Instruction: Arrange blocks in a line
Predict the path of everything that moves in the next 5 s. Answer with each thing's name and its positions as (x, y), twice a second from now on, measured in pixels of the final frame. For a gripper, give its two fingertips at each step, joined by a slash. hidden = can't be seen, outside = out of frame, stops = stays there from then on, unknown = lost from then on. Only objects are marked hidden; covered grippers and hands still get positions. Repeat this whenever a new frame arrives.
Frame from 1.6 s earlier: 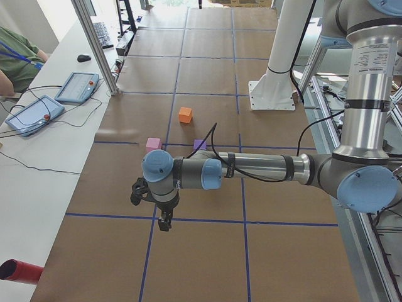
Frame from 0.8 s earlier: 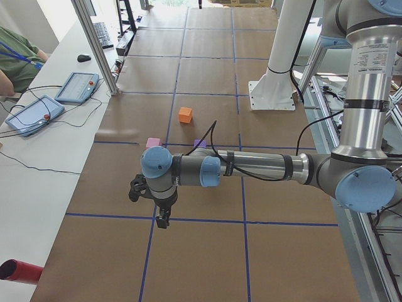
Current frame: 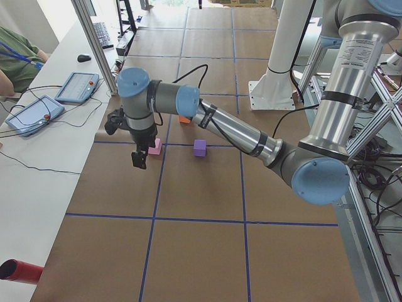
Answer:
black robot gripper: (139, 168)/(143, 165) (158, 130)/(161, 128) (175, 97)/(177, 95) (178, 103)/(179, 100) (180, 108)/(181, 105) (180, 113)/(182, 109) (179, 117)/(180, 112) (179, 119)/(181, 114) (181, 119)/(182, 115) (183, 120)/(184, 115) (186, 115)/(187, 110)

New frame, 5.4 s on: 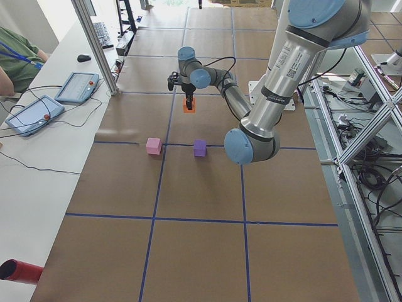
orange cube: (189, 106) (183, 121) (177, 135) (177, 144) (178, 145) (178, 146) (178, 146) (178, 147) (178, 147) hidden hidden
black robot gripper: (189, 109)/(190, 104) (182, 124)/(183, 119) (177, 139)/(178, 134) (177, 149)/(178, 143) (177, 149)/(178, 144) (177, 150)/(178, 144) (176, 149)/(178, 144) (176, 149)/(177, 144) (168, 138)/(170, 134) (158, 159)/(161, 156) (145, 198)/(151, 197)

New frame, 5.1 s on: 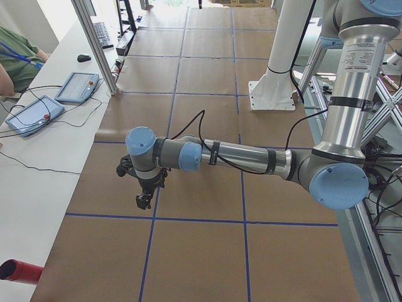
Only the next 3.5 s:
black robot gripper: (142, 209)/(149, 208) (149, 219)/(156, 217) (157, 229)/(163, 226) (159, 229)/(164, 226) stops

